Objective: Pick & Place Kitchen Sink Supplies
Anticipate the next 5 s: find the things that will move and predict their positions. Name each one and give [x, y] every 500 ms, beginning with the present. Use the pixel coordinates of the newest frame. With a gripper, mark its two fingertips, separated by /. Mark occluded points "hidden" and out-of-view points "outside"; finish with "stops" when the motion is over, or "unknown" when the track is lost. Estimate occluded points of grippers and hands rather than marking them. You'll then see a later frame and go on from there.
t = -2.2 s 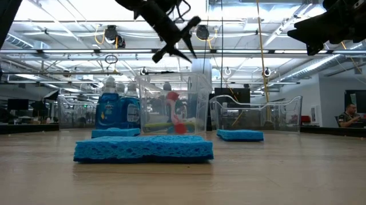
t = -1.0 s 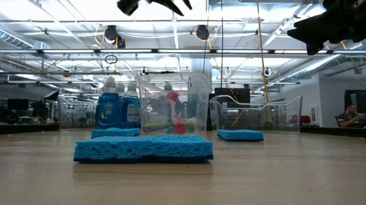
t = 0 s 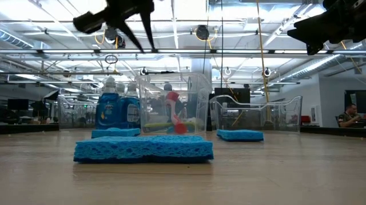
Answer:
blue sponge: [116, 133] [116, 133] [116, 133] [116, 133] [116, 133] [116, 133] [115, 133] [122, 133] [126, 131] [134, 123] [156, 99]
robot's left gripper: [148, 52]/[156, 48] [141, 82]/[149, 78] [132, 89]/[151, 82] [118, 103]/[144, 96] [107, 117]/[133, 113] [103, 127]/[130, 123] [101, 144]/[122, 138] [109, 143]/[110, 143] [114, 138]/[115, 138] [128, 125]/[128, 125] [145, 108]/[145, 108]

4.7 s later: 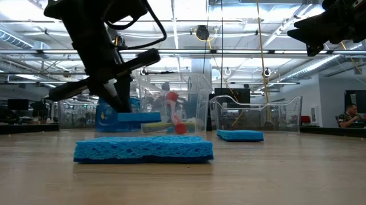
blue sponge: [140, 118] [167, 86] [212, 22] [214, 20] [213, 23] [214, 21] [214, 20] [213, 22] [213, 23] [213, 23] [216, 26]
robot's left gripper: [132, 120]/[132, 120] [158, 92]/[158, 92] [200, 32]/[200, 32] [203, 24]/[203, 24] [204, 26]/[204, 26] [206, 23]/[206, 23] stops
robot's right gripper: [294, 29]/[289, 36] [294, 29]/[289, 36] [291, 31]/[286, 40] [273, 15]/[266, 30] [248, 15]/[243, 37] [228, 11]/[226, 32] [222, 11]/[221, 33] [219, 14]/[218, 35] [217, 17]/[216, 35] [215, 22]/[215, 31] [215, 26]/[215, 27]

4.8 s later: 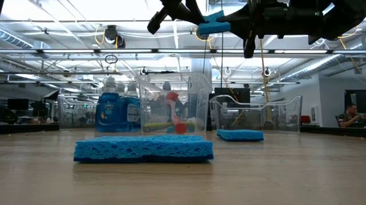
blue sponge: [214, 23] [218, 31] [225, 42] [242, 62] [255, 81] [261, 89] [268, 99] [273, 108] [274, 111] [276, 129] [276, 129]
robot's left gripper: [206, 23]/[206, 23] [206, 24]/[209, 20] [200, 31]/[215, 16] [193, 25]/[213, 6] [185, 27]/[206, 10] [160, 17]/[180, 1] [132, 18]/[148, 2] [122, 10]/outside stops
robot's right gripper: [215, 27]/[215, 27] [216, 28]/[216, 28] [225, 42]/[225, 43] [244, 61]/[244, 61] [255, 79]/[255, 79] [261, 85]/[261, 85] [265, 98]/[265, 98] [272, 104]/[272, 104] [271, 104]/[273, 104] [263, 91]/[267, 92] [253, 58]/[254, 64]

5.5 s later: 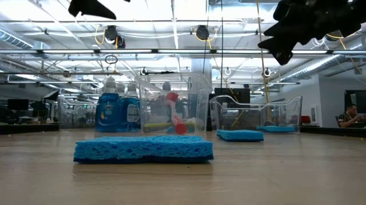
blue sponge: [240, 136] [240, 136] [240, 136] [240, 136] [240, 136] [241, 136] [242, 136] [242, 118] [241, 95] hidden hidden
robot's left gripper: [119, 16]/outside [101, 21]/outside [87, 19]/outside [86, 18]/outside stops
robot's right gripper: [263, 38]/[259, 47] [256, 59]/[255, 69] [247, 76]/[249, 85] [242, 96]/[249, 102] [243, 124]/[252, 128] [245, 137]/[254, 140] [246, 146]/[254, 148] [251, 149]/[251, 149] [249, 121]/[249, 121] [233, 58]/[233, 58] outside

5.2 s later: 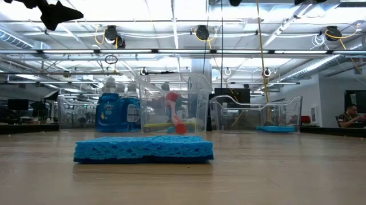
blue sponge: hidden hidden [227, 38] [238, 58] [252, 84] [261, 100] [266, 110] [268, 115] [271, 120] [273, 124] [273, 124]
robot's right gripper: outside outside [222, 37]/[222, 37] [243, 63]/[243, 63] [258, 83]/[258, 83] [263, 101]/[263, 101] [269, 109]/[269, 109] [270, 111]/[271, 111] [268, 110]/[272, 110] [261, 102]/[266, 102] [249, 77]/[252, 80]

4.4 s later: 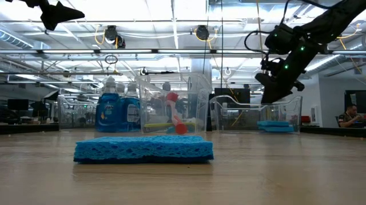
robot's left gripper: [87, 15]/outside [87, 14]/outside [87, 14]/outside [87, 15]/outside [87, 15]/outside [86, 13]/outside [84, 14]/outside [79, 13]/outside stops
robot's right gripper: [263, 105]/[267, 105] [251, 82]/[255, 84] [239, 62]/[241, 65] [230, 34]/[231, 39] [224, 12]/[224, 19] [217, 1]/[215, 10] outside/[195, 11] [178, 16]/[175, 29] [183, 48]/[175, 66] [192, 96]/[180, 109] [175, 114]/[165, 122]

